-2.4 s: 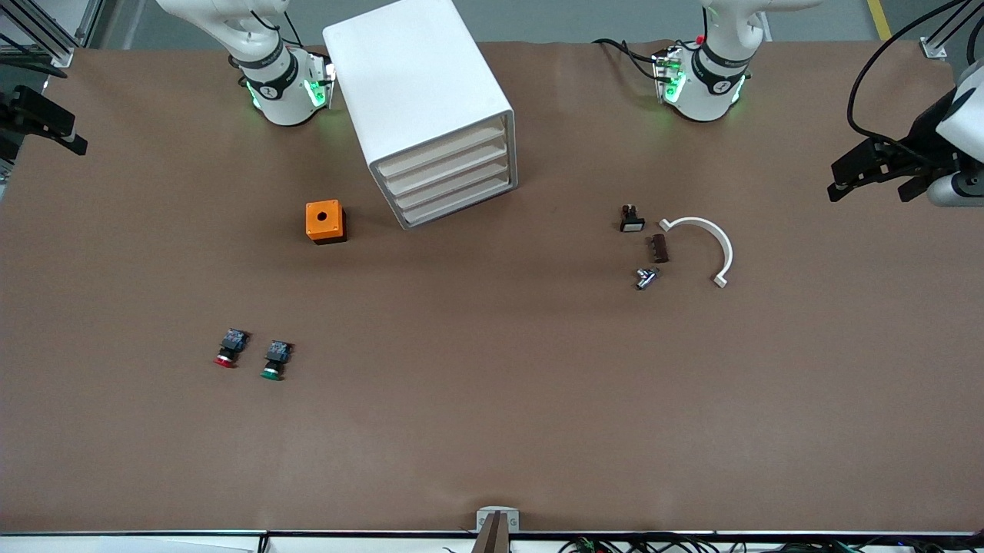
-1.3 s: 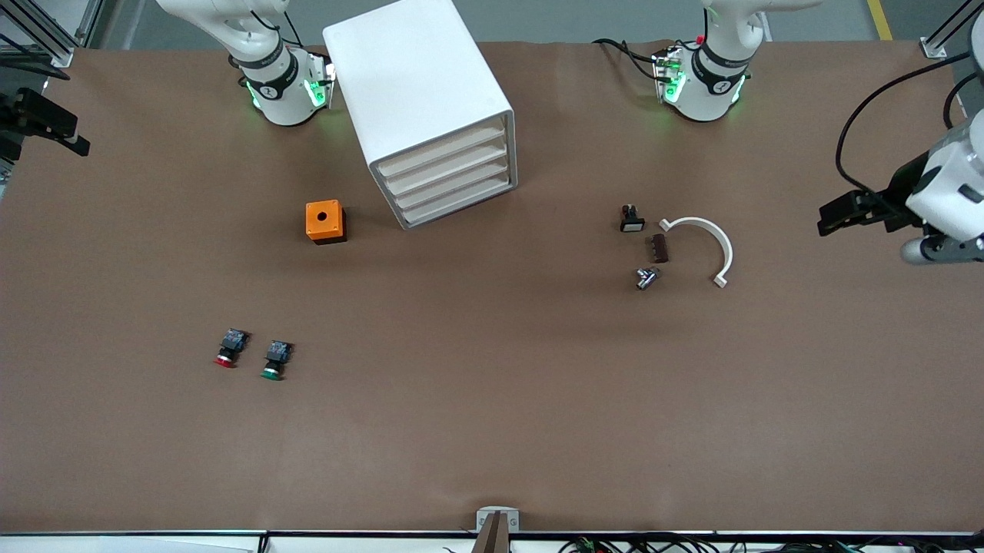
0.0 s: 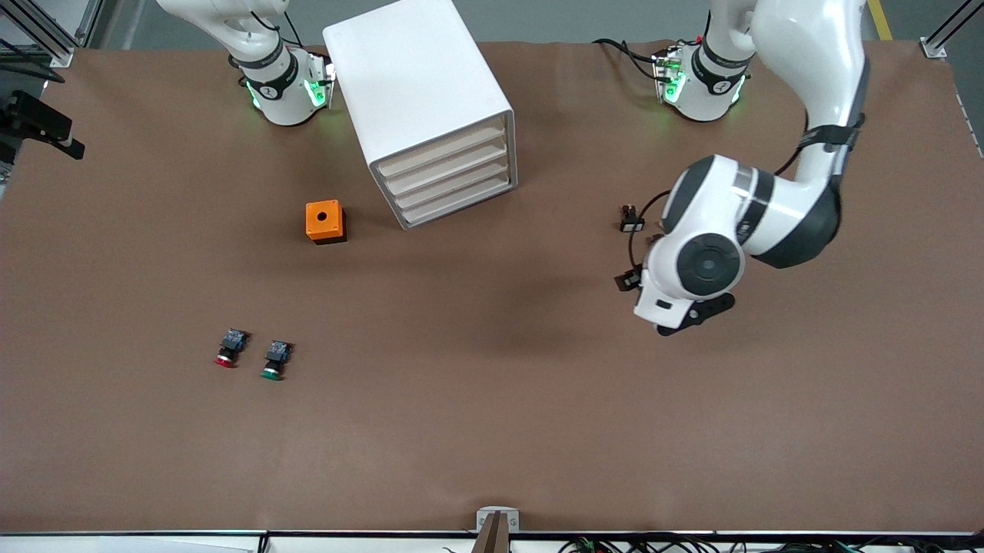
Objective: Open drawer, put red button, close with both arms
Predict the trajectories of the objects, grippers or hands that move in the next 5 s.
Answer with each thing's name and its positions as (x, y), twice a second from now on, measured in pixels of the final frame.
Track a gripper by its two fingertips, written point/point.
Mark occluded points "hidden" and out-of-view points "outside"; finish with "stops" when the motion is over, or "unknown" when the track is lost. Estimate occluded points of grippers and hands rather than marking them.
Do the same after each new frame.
red push button: (231, 347) (231, 347) (231, 347) (231, 347) (231, 347) (231, 347) (231, 347) (231, 347) (231, 347) (248, 339) (298, 313)
robot's left gripper: (629, 275)/(672, 254) (564, 258)/(601, 230) (534, 240)/(555, 200) (506, 219)/(514, 178) (493, 213)/(494, 181) (483, 197)/(483, 180) (477, 172)/(478, 157) (472, 157)/(472, 145) (470, 147)/(471, 139) (472, 148)/(472, 143) (478, 159)/(478, 156)
robot's right gripper: (16, 158)/(81, 154) (41, 195)/(101, 193) (85, 259)/(137, 258) (117, 293)/(162, 300) (166, 315)/(204, 329) (193, 340)/(228, 354) (206, 340)/(240, 356) (212, 337)/(245, 352) (226, 339)/(241, 345) (238, 331)/(253, 338) (287, 310)/(301, 321)

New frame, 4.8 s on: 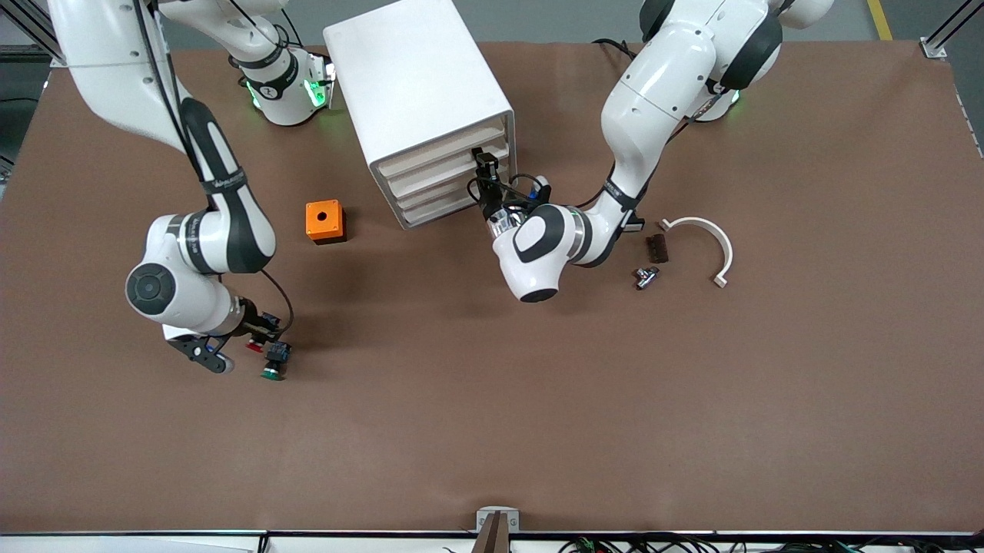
red push button: (261, 333) (334, 293) (407, 252) (457, 217) (475, 201) (482, 195) stops
white cabinet drawer: (430, 128) (441, 151) (452, 175) (460, 191) stops
robot's left gripper: (474, 151)/(474, 148) (486, 172)/(486, 169) (499, 197)/(499, 193) (506, 212)/(507, 205) (507, 237)/(516, 208) (509, 254)/(527, 218) (519, 268)/(544, 232) (525, 270)/(555, 236) (516, 279)/(550, 250) (507, 284)/(548, 262) (487, 278)/(528, 261)
robot's right gripper: (261, 323)/(276, 332) (330, 292)/(343, 304) (420, 240)/(431, 255) (462, 205)/(474, 218) (480, 186)/(492, 199) (478, 174)/(498, 197) (448, 174)/(481, 205) (344, 208)/(390, 231) (197, 220)/(251, 229) (111, 213)/(166, 220) (72, 212)/(131, 215)

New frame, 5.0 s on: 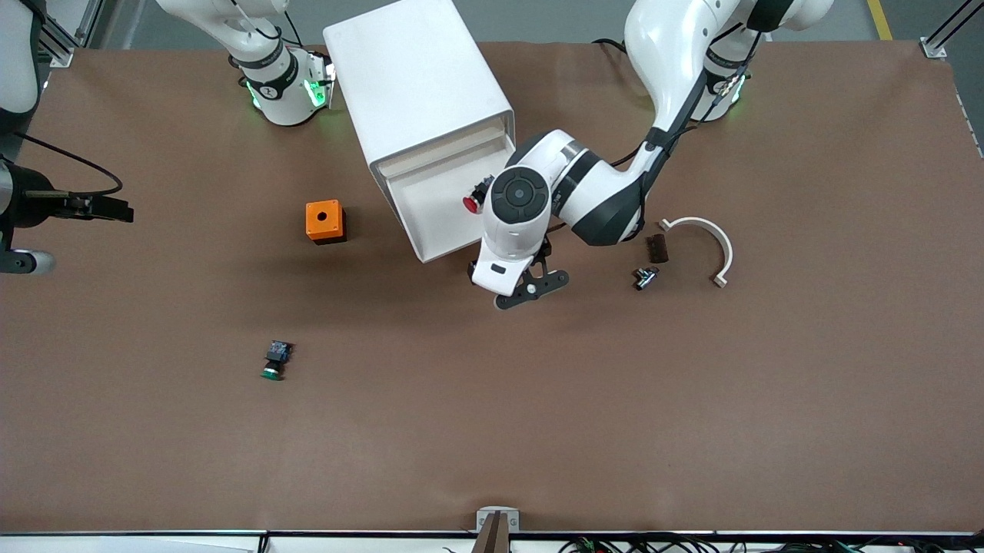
white cabinet drawer: (460, 192) (460, 192) (450, 170) (440, 149) (430, 128) stops
robot's left gripper: (486, 279)/(527, 262) (475, 271)/(516, 255) (457, 243)/(497, 230) (448, 223)/(487, 210) (439, 203)/(476, 187) (431, 191)/(468, 173) (431, 190)/(467, 171) (438, 216)/(474, 194) (500, 238)/(545, 217) (671, 215)/(724, 208) (756, 215)/(812, 213)
robot's right gripper: (71, 212)/(130, 215) (58, 220)/(120, 223) (29, 219)/(93, 224) (44, 201)/(104, 208) (40, 196)/(100, 202) (32, 170)/(92, 176) (20, 161)/(82, 167) (3, 177)/(71, 178) (12, 174)/(78, 175) stops

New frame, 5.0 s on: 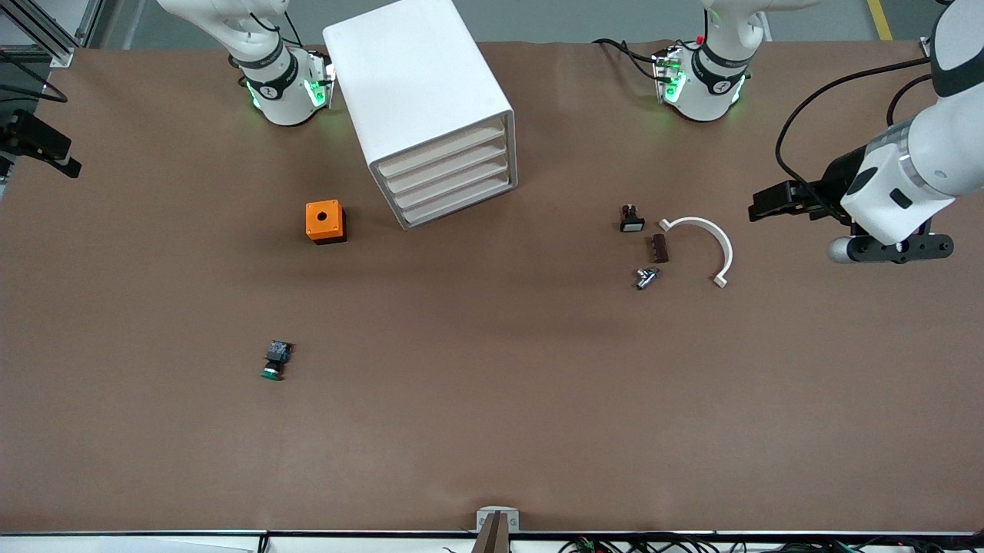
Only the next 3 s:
robot's left gripper: (753, 215)/(808, 213) (783, 211)/(840, 212) (784, 220)/(839, 220) (816, 200)/(875, 200) (847, 174)/(912, 174) (841, 177)/(905, 178) (833, 180)/(897, 181)

